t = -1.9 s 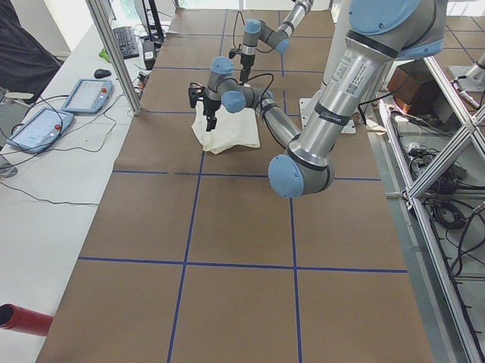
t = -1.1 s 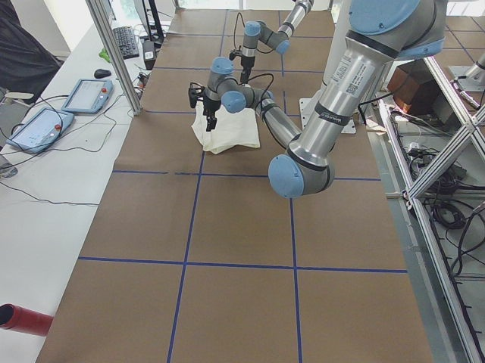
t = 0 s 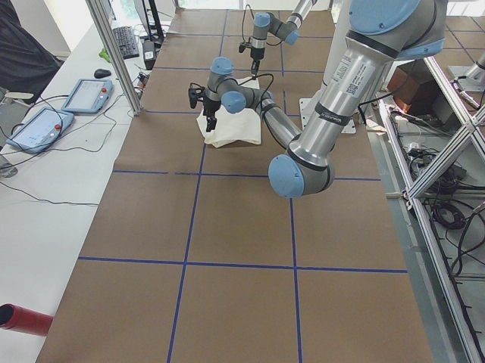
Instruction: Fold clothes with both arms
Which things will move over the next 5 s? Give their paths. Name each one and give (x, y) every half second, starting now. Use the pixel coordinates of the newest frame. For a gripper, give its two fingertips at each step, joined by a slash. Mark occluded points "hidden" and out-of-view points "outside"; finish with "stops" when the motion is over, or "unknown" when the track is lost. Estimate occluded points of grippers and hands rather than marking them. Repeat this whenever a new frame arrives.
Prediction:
cream cloth garment: (233, 116) (248, 105) (258, 98) (259, 97) (259, 97) (258, 97) (258, 97) (258, 97) (257, 98) (253, 103) (249, 107)
robot's left gripper: (208, 131)/(205, 116) (208, 132)/(205, 117) (208, 133)/(206, 118) (221, 129)/(216, 114) (257, 126)/(250, 114) (272, 132)/(265, 122) (271, 134)/(265, 125) (269, 133)/(264, 127) (267, 132)/(264, 129) (256, 130)/(255, 130) (226, 135)/(226, 134)
robot's right gripper: (254, 80)/(254, 80) (278, 77)/(278, 77) (298, 78)/(298, 78) (291, 81)/(292, 76) (277, 78)/(279, 73) (275, 77)/(277, 73) stops

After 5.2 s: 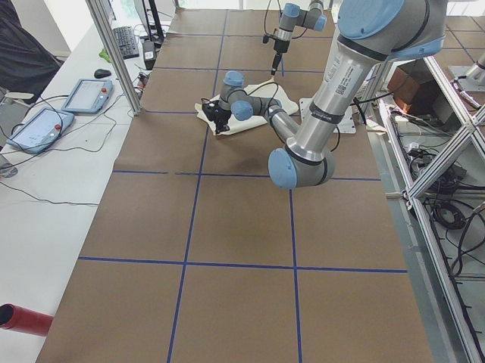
cream cloth garment: (248, 108) (240, 111) (232, 114) (226, 116) stops
robot's left gripper: (215, 133)/(215, 133) (196, 131)/(195, 130) (182, 130)/(182, 129) (175, 131)/(174, 124) (182, 130)/(181, 115) (199, 122)/(198, 107) (205, 121)/(204, 106) stops
robot's right gripper: (273, 76)/(275, 72) (272, 76)/(274, 71) (272, 76)/(274, 71) (272, 76)/(274, 72) (267, 83)/(269, 77) (263, 94)/(263, 85) (263, 100)/(262, 89) (266, 101)/(264, 89) (267, 101)/(266, 89) (264, 98)/(263, 86) (260, 93)/(259, 81)

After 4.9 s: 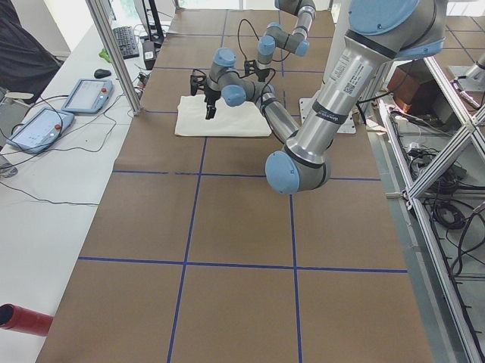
robot's left gripper: (207, 119)/(206, 103) (208, 118)/(208, 102) (234, 125)/(229, 110) (263, 128)/(254, 116) (270, 135)/(260, 124) (270, 137)/(262, 128) (271, 137)/(266, 130) (272, 137)/(267, 131) (269, 134)/(268, 133) (269, 132)/(269, 131) (270, 129)/(269, 129)
robot's right gripper: (261, 94)/(260, 82) (256, 90)/(255, 79) (255, 87)/(254, 78) (255, 86)/(255, 77) (254, 85)/(254, 77) (253, 85)/(253, 76) (253, 84)/(253, 76) (252, 84)/(253, 76) (252, 83)/(252, 75) (252, 84)/(254, 76) (259, 92)/(264, 84)

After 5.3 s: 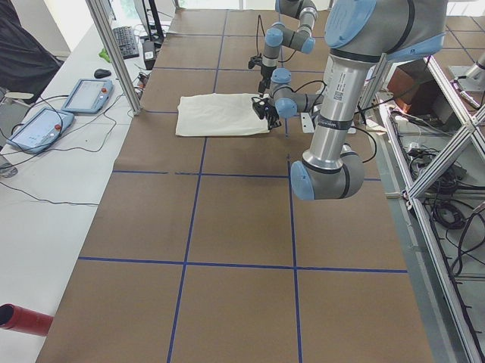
cream cloth garment: (224, 115) (224, 115) (224, 115) (224, 115) (224, 115) (224, 115) (230, 115) (237, 114) (244, 114) (240, 115) (235, 117)
robot's left gripper: (270, 129)/(269, 129) (269, 129)/(269, 129) (269, 128)/(269, 128) (269, 128)/(269, 128) (269, 128)/(269, 128) (268, 128)/(268, 128) (269, 126)/(269, 126) (280, 120)/(280, 119) (295, 113)/(294, 112) (284, 111)/(283, 111) (253, 108)/(253, 107)
robot's right gripper: (262, 98)/(268, 90) (265, 104)/(271, 95) (267, 106)/(272, 97) (267, 105)/(271, 100) (267, 105)/(270, 100) (268, 103)/(268, 102) (268, 103)/(268, 102) (276, 95)/(277, 95) (285, 91)/(285, 91) (270, 89)/(270, 89) (247, 90)/(248, 90)

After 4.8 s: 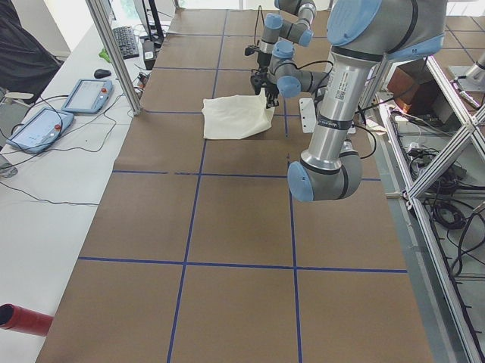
cream cloth garment: (239, 116) (230, 118) (227, 118) stops
robot's left gripper: (267, 108)/(267, 107) (241, 111)/(241, 111) (223, 115)/(222, 114) (211, 119)/(210, 118) (201, 127)/(199, 119) (203, 128)/(203, 112) (216, 123)/(217, 106) (218, 129)/(219, 112) (224, 126)/(225, 109) (234, 127)/(236, 110) (239, 127)/(241, 110)
robot's right gripper: (258, 90)/(258, 89) (236, 92)/(236, 92) (220, 95)/(221, 95) (212, 99)/(212, 98) (204, 97)/(211, 94) (202, 94)/(211, 89) (204, 90)/(213, 85) (204, 87)/(213, 83) (205, 85)/(213, 80) (204, 83)/(212, 79) (202, 80)/(211, 76)

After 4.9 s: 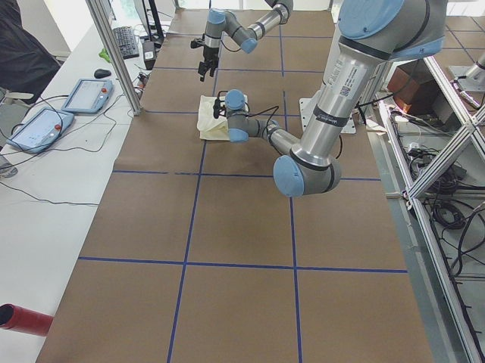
cream cloth garment: (222, 118) (227, 118) (231, 118) stops
robot's left gripper: (238, 127)/(240, 110) (251, 128)/(253, 111) (261, 127)/(263, 110) (267, 127)/(269, 110) (258, 134)/(260, 116) (231, 150)/(235, 132) (195, 175)/(204, 156) (178, 209)/(194, 191) (199, 235)/(213, 213) (204, 250)/(214, 225) (210, 253)/(217, 227)
robot's right gripper: (202, 81)/(211, 76) (201, 79)/(210, 75) (201, 78)/(210, 74) (202, 77)/(211, 73) (206, 70)/(212, 65) (214, 55)/(217, 47) (225, 33)/(225, 25) (240, 13)/(238, 7) (247, 13)/(246, 7) stops

